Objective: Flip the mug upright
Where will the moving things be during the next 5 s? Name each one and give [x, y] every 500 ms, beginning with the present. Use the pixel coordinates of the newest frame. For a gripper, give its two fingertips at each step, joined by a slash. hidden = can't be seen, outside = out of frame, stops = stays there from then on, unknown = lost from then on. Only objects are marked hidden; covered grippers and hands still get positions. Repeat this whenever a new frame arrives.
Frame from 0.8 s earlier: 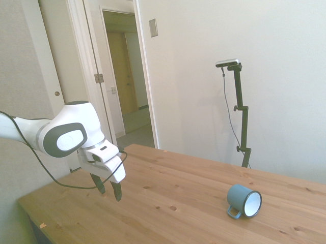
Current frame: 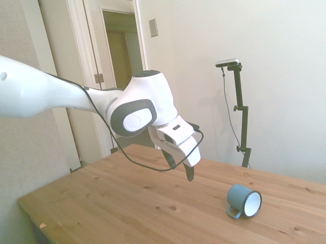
blue enamel mug: [244, 201] [244, 201] [244, 201] [244, 201] [244, 201] [243, 201] [241, 199] [238, 198] [232, 195] [232, 192] [238, 183]
gripper: [183, 179]/[168, 168] [233, 183]/[215, 168] [264, 196]/[244, 178] [259, 199]/[241, 179] [249, 201]/[233, 181] [245, 198]/[230, 178] [239, 196]/[224, 177] [235, 195]/[223, 178] [233, 192]/[225, 181] [229, 183]/[228, 181] [237, 173]/[237, 173]

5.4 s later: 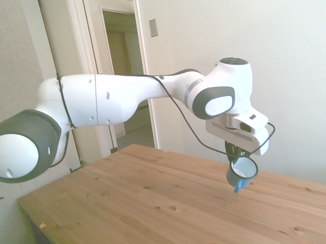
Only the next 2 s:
blue enamel mug: [242, 173] [214, 187] [194, 198] [186, 204] [182, 207]
gripper: [233, 161]/[233, 161] [207, 173]/[207, 173] [177, 191]/[177, 191] [170, 197]/[170, 197] [176, 195]/[174, 194]

